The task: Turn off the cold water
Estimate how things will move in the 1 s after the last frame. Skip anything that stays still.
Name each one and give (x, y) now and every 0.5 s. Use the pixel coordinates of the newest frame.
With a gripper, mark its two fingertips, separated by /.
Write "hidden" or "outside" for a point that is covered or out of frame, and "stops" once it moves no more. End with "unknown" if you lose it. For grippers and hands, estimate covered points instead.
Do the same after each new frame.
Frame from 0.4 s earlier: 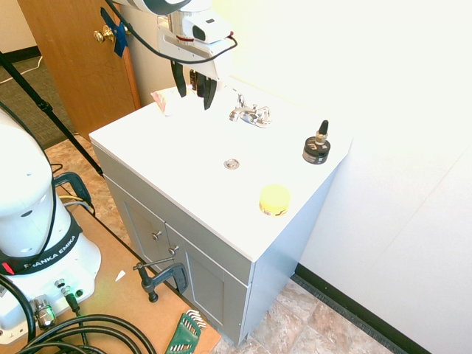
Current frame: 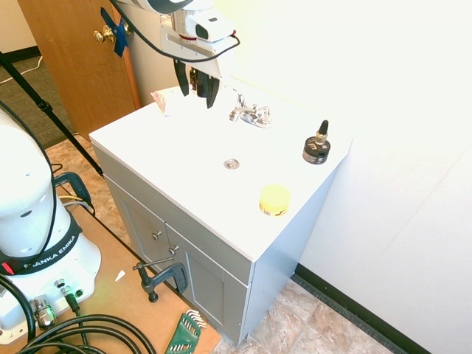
robot gripper: (186, 96)/(209, 108) (239, 95)/(259, 106) (249, 111)/(268, 122)

